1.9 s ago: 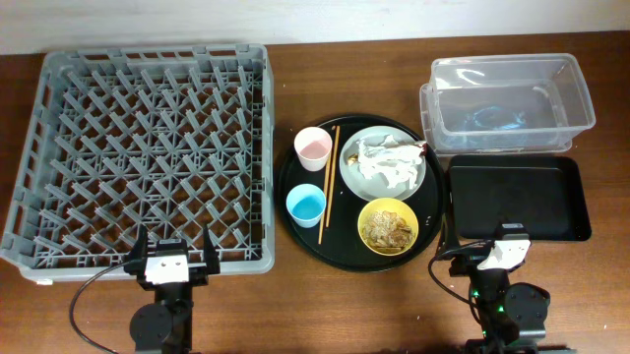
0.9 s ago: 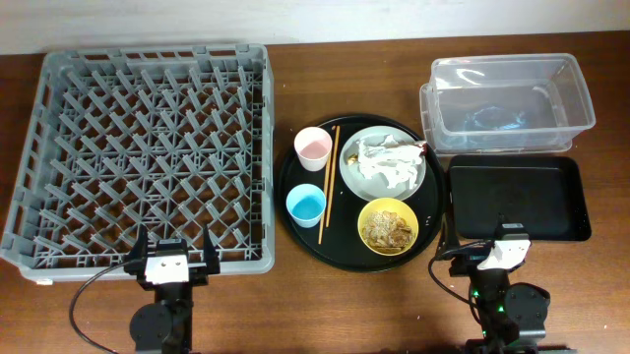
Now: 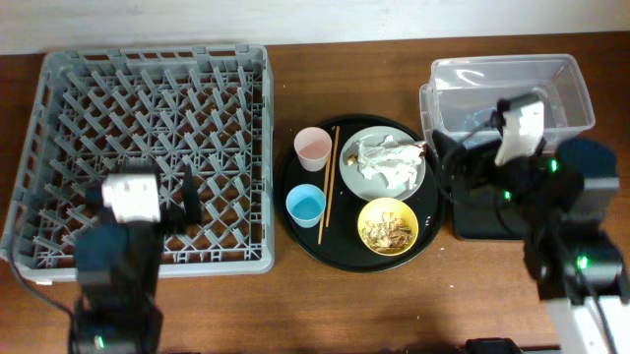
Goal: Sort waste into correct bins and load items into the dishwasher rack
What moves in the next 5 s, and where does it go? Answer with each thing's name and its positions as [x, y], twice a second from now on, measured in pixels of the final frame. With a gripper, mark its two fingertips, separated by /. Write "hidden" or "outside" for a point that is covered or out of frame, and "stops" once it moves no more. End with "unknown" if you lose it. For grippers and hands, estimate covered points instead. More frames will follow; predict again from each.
crumpled white napkin: [390, 161] [390, 161] [390, 161] [389, 162] [389, 163] [420, 145] [472, 114] [472, 114] [472, 114] hidden hidden
brown and gold wrapper: [386, 153] [386, 153] [386, 153] [386, 155] [386, 157] [419, 133] [474, 93] [479, 92] [479, 92] hidden hidden
yellow bowl: [388, 226] [388, 226] [388, 226] [388, 226] [388, 226] [388, 226] [388, 226] [388, 226] [388, 226] [407, 206] [443, 178]
rice and food scraps: [387, 231] [387, 231] [387, 231] [387, 231] [387, 231] [387, 231] [387, 231] [387, 231] [387, 231] [407, 211] [446, 186]
robot's left gripper: [122, 168]/[185, 166] [156, 115]/[209, 118] [145, 124]/[197, 116] [126, 124]/[179, 107] stops
robot's right gripper: [435, 133]/[489, 115] [377, 121]/[424, 102] [378, 132]/[426, 129] [375, 133]/[410, 143] [372, 162]/[400, 171] [421, 84]/[422, 84] [453, 82]/[496, 100] [375, 156]/[411, 160] [353, 221]/[377, 220] [359, 239]/[359, 239] [434, 167]/[434, 167]

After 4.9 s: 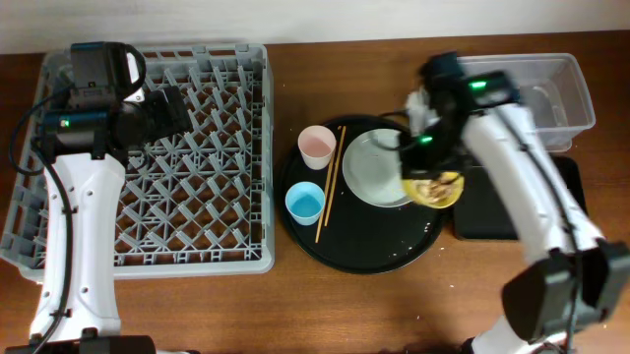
yellow bowl: [433, 179] [485, 176] [496, 158] [440, 177] [401, 202] [400, 214] [399, 225] [399, 229] [398, 230] stops
rice and food scraps: [434, 184] [492, 196] stops
grey plate: [385, 167] [385, 167] [385, 167] [385, 167] [385, 167] [385, 167] [385, 167] [385, 167] [386, 167] [379, 159] [318, 129]
robot's right gripper: [405, 176]/[405, 176] [483, 168]/[483, 168] [498, 152]/[498, 152] [472, 163]/[472, 163] [378, 225]/[378, 225] [362, 230]/[381, 228] [394, 161]/[406, 162] [348, 181]/[367, 174] [357, 199]/[366, 192] [356, 167]/[357, 167] [362, 110]/[362, 110]

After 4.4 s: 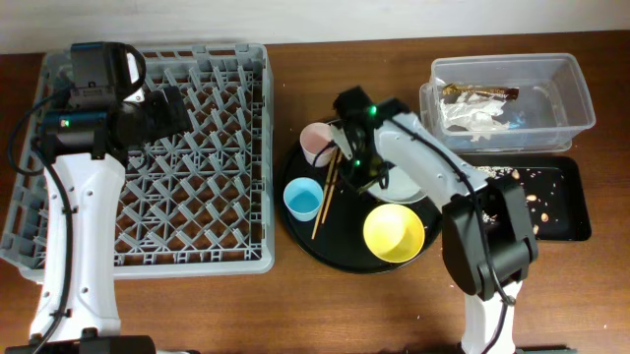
yellow bowl: [394, 233] [394, 233] [394, 233] [394, 233] [394, 233] [394, 233] [394, 233] [394, 233] [396, 227] [387, 191] [293, 126]
grey plate: [392, 165] [330, 135] [268, 105] [207, 75] [200, 79] [191, 87] stops
robot's left gripper: [126, 124]/[179, 107] [126, 125]/[179, 108] [126, 125]/[179, 108] [43, 146]/[95, 113] [37, 158]/[88, 123] stops
robot's right gripper: [361, 184]/[361, 184] [361, 117]/[361, 117] [278, 6]/[278, 6] [201, 34]/[201, 34] [192, 46]/[192, 46] [166, 42]/[189, 54] [334, 74]/[378, 84] [367, 135]/[417, 140] [364, 229]/[379, 229] [358, 138]/[359, 138] [228, 43]/[228, 43]

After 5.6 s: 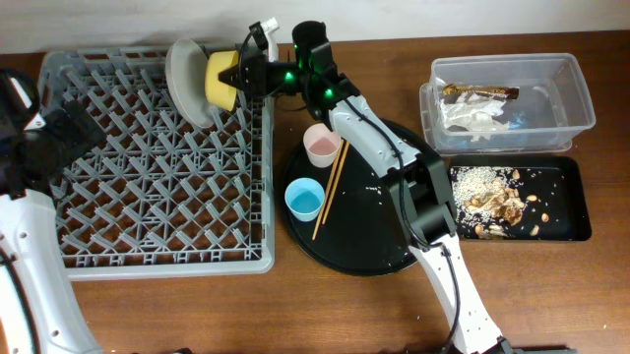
yellow bowl: [222, 80] [232, 93] [245, 102] stops
pink cup: [322, 145] [322, 145] [322, 145] [322, 145] [322, 145] [322, 145] [322, 145] [322, 145] [322, 145] [322, 147] [330, 128]
robot's left gripper: [37, 158]/[88, 124] [37, 158]/[88, 124] [37, 158]/[88, 124] [37, 158]/[88, 124] [37, 158]/[88, 124] [37, 158]/[88, 124] [62, 147]/[97, 120] [119, 125]/[160, 93] [120, 123]/[162, 92] [127, 125]/[167, 95] [132, 125]/[172, 96]
robot's right gripper: [221, 78]/[221, 78] [227, 75]/[233, 79] [262, 14]/[270, 28] [334, 45]/[361, 70] [335, 92]/[385, 90] [380, 127]/[440, 128] [328, 125]/[364, 127] [341, 126]/[365, 129] [331, 140]/[343, 141] [336, 148]/[341, 148] [342, 150]/[342, 150]

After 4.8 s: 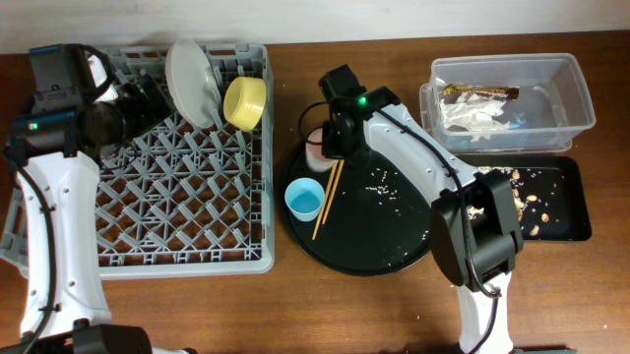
pink cup: [323, 149] [344, 86] [300, 85] [292, 87] [283, 90] [273, 93] [252, 95] [220, 128] [232, 149] [237, 158] [238, 159]
robot's left gripper: [129, 126]/[169, 96] [194, 86]/[220, 72] [274, 92]/[272, 87] [279, 95]/[277, 88] [291, 96]/[288, 91] [290, 94]/[287, 90] [267, 74]/[270, 72] [203, 122]/[234, 119] [223, 143]/[252, 143] [217, 115]/[256, 114] [193, 95]/[229, 83]
robot's right gripper: [339, 151]/[340, 151] [376, 81]/[376, 82] [318, 86]/[318, 86] [326, 80]/[326, 80] [295, 90]/[295, 90] [296, 94]/[296, 94] [326, 74]/[347, 83] [355, 94]/[388, 108] [344, 102]/[380, 114] [334, 142]/[366, 149] [322, 185]/[338, 185]

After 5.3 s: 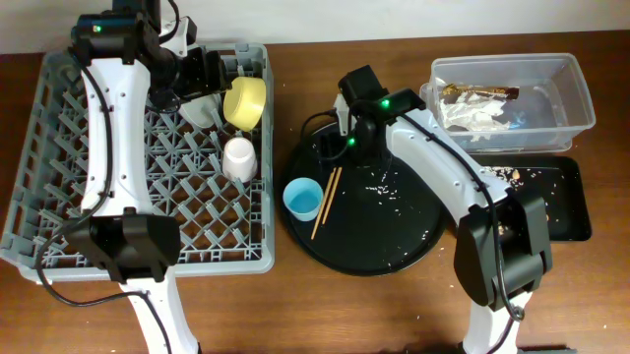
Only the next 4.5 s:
blue cup: [303, 199] [309, 179] [297, 88] [291, 71] [228, 110] [207, 143] [224, 170] [237, 194] stops
robot's left gripper: [194, 95]/[230, 83] [197, 94]/[234, 82] [279, 75]/[297, 73] [298, 78]/[307, 78] [191, 119]/[218, 113] [181, 146]/[210, 142] [225, 175]/[255, 177] [225, 192]/[259, 191] [225, 147]/[265, 145] [230, 90]/[271, 84]
robot's right gripper: [317, 168]/[347, 167] [327, 185]/[327, 185] [314, 78]/[314, 78] [311, 71]/[317, 73] [321, 100]/[348, 111] [325, 106]/[355, 116] [327, 113]/[357, 122] [327, 114]/[358, 124] [335, 127]/[366, 138] [334, 157]/[365, 159]

